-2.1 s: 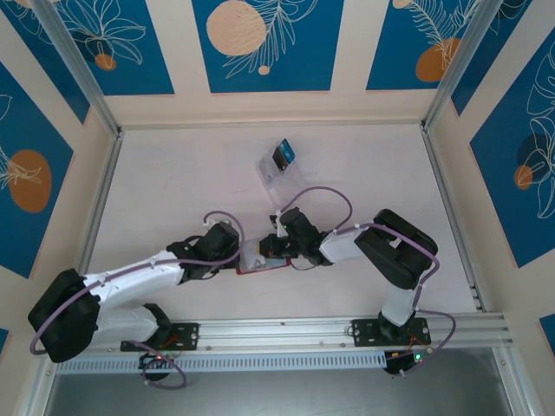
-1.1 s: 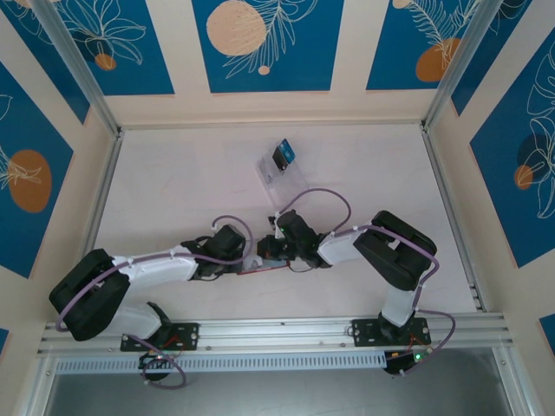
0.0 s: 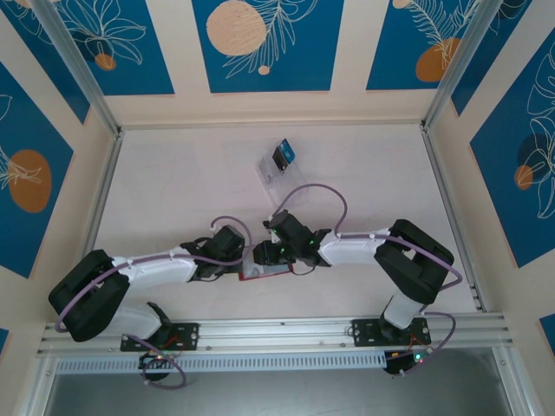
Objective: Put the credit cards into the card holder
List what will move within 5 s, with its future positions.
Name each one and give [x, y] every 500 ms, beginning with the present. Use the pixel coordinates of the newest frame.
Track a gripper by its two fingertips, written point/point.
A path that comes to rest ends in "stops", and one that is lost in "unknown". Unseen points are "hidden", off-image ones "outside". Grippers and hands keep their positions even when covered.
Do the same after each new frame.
robot's right gripper: [255, 257]/[263, 256] [259, 257]/[260, 256] [261, 260]/[262, 260] [263, 250]/[268, 249] [272, 245]/[280, 243] [273, 248]/[279, 246] [273, 248]/[274, 248] [274, 248]/[274, 248] [258, 251]/[262, 250] [244, 250]/[255, 249] [251, 245]/[261, 244]

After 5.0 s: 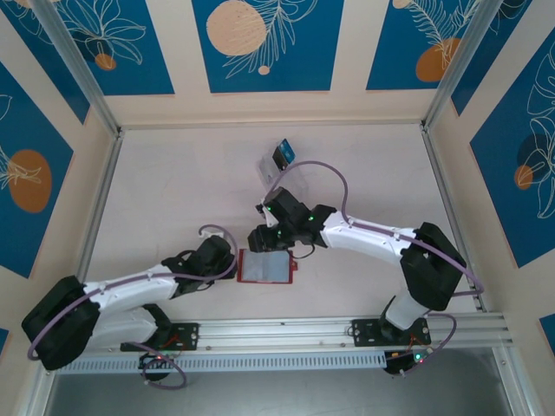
red card holder: [265, 266] [262, 265] [260, 264] [263, 261] [268, 257] stops
robot's left gripper: [228, 262]/[234, 262] [221, 265]/[232, 264] [225, 260]/[240, 261] [238, 257]/[251, 258] [242, 251]/[256, 253] [244, 251]/[256, 252] [243, 257]/[255, 258] stops
robot's right gripper: [251, 245]/[261, 244] [255, 261]/[259, 260] [259, 257]/[263, 256] [287, 270]/[291, 269] [290, 246]/[297, 245] [288, 174]/[300, 174] [289, 148]/[302, 148] [283, 147]/[294, 146] [281, 152]/[290, 151] stops

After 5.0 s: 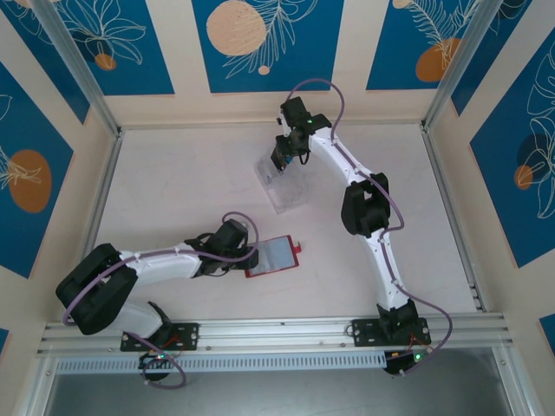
blue credit card: [284, 153] [283, 153] [282, 153] [281, 152] [281, 151] [283, 145] [284, 166] [283, 201] [277, 222] [268, 235] [262, 243]
robot's left gripper: [244, 257]/[255, 257] [244, 257]/[255, 257] [244, 257]/[255, 257] [244, 258]/[254, 258] [244, 258]/[254, 258] [244, 258]/[254, 258] [242, 259]/[253, 259] [240, 261]/[251, 261] [238, 263]/[248, 264] stops
robot's right gripper: [282, 152]/[289, 150] [280, 152]/[287, 150] [281, 150]/[286, 149] [280, 150]/[282, 149] [282, 145]/[282, 145] [284, 136]/[285, 136] [291, 139]/[292, 139] [292, 185]/[293, 185] [281, 234]/[281, 234] [270, 240]/[271, 240] [267, 238]/[267, 238]

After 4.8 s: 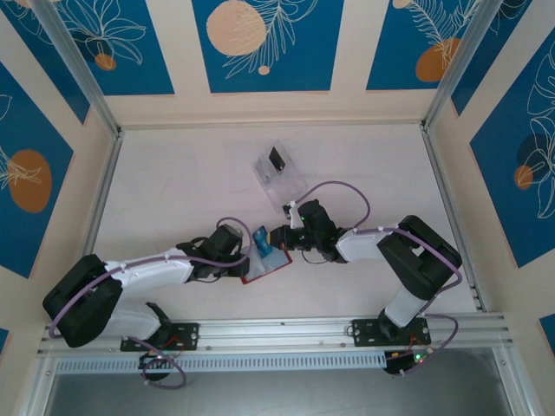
blue credit card: [263, 242] [261, 245] [260, 246] [260, 247] [259, 247] [260, 248] [261, 248] [261, 250] [262, 253] [261, 255] [260, 258]
robot's right gripper: [268, 238]/[268, 238] [266, 241]/[266, 241] [266, 241]/[266, 241] [264, 243]/[264, 243] [265, 244]/[265, 244] [265, 244]/[266, 244] [266, 245]/[267, 245] [266, 246]/[267, 246] [266, 249]/[267, 249] [268, 253]/[268, 253] [266, 255]/[267, 255]

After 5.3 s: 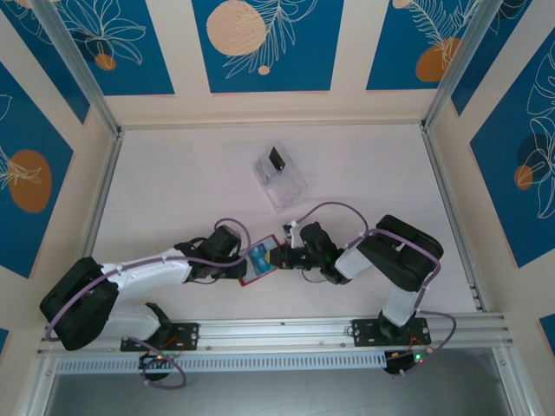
blue credit card: [260, 259] [258, 260] [255, 262] [252, 263] stops
robot's right gripper: [267, 257]/[267, 257] [264, 257]/[265, 257] [260, 259]/[260, 259] [256, 261]/[256, 261] [254, 262]/[255, 262] [252, 262]/[259, 261] [264, 247]/[266, 246] [263, 250]/[270, 249] [266, 245]/[276, 242] [269, 247]/[270, 246] [269, 246]/[270, 246]

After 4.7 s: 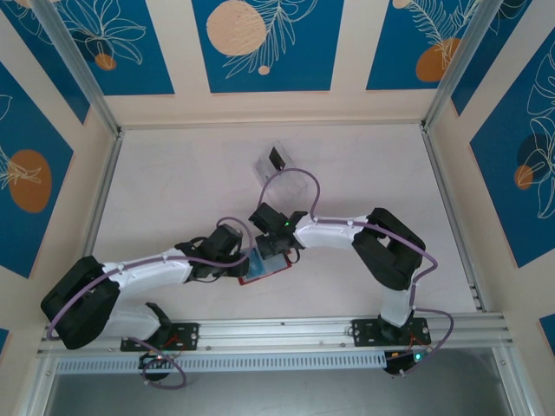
robot's right gripper: [268, 247]/[269, 246] [267, 248]/[274, 245] [269, 250]/[276, 247] [270, 248]/[271, 248] [271, 246]/[272, 246] [259, 247]/[260, 247] [248, 243]/[257, 241] [258, 250]/[260, 249] [253, 255]/[258, 254] [264, 230]/[270, 229] [274, 183]/[284, 182]

